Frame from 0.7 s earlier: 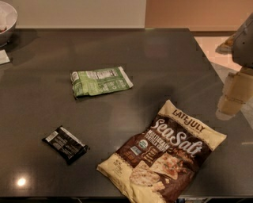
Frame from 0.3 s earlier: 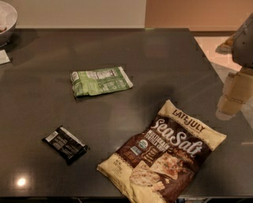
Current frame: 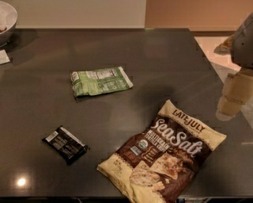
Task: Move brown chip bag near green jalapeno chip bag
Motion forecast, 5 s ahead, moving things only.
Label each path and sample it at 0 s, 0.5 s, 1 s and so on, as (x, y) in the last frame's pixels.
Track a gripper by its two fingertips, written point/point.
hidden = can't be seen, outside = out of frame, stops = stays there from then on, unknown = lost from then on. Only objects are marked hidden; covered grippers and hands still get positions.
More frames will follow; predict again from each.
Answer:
brown chip bag: (162, 154) (162, 154) (162, 154) (162, 154) (162, 154) (161, 153) (160, 153) (158, 147) (155, 133) (150, 117) (145, 105)
robot gripper: (223, 118)/(215, 51) (214, 128)/(201, 67) (207, 141)/(191, 82) (201, 152)/(185, 94) (197, 157)/(181, 101) (191, 148)/(181, 113) (185, 139)/(181, 125) (180, 124)/(177, 115) (173, 105)/(170, 97) (165, 88)/(162, 81) (158, 77)/(156, 70)

